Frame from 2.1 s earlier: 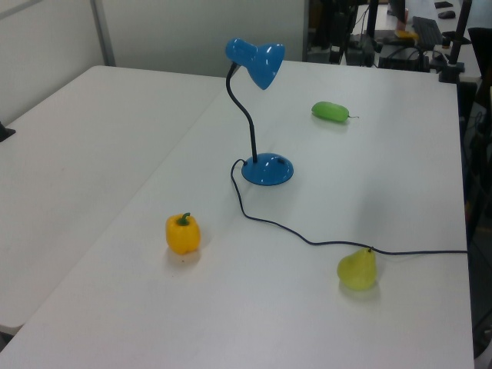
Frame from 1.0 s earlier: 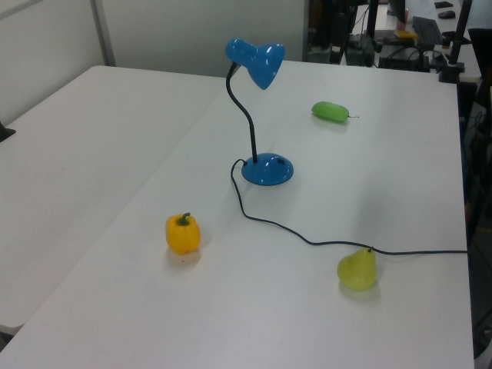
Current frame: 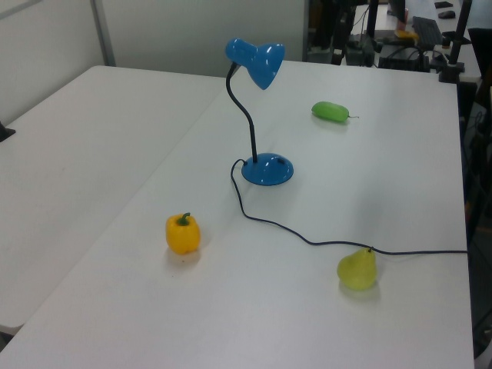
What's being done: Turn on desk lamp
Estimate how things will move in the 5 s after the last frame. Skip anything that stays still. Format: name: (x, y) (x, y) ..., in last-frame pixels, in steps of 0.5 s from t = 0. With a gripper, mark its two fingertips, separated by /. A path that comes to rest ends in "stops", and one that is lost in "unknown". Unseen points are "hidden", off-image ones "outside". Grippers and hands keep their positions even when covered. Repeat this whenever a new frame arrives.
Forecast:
gripper: (339, 58)/(336, 64) (338, 61)/(338, 61) (338, 62)/(338, 62) (340, 84)/(340, 84) (331, 112)/(330, 113) (314, 128)/(313, 128) (297, 139)/(297, 140) (288, 150)/(288, 150) (285, 156)/(285, 156) (280, 158)/(280, 158) (280, 158)/(280, 159)

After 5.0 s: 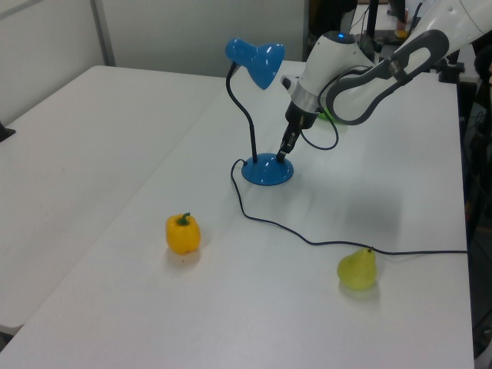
gripper: (280, 158)/(280, 159) (279, 159)/(279, 159) (277, 160)/(277, 160) (277, 160)/(277, 160) (278, 158)/(278, 158) (300, 155)/(300, 155) (335, 132)/(335, 133) (358, 87)/(352, 100) (375, 45)/(366, 56) (371, 43)/(357, 53) (356, 52)/(346, 64)

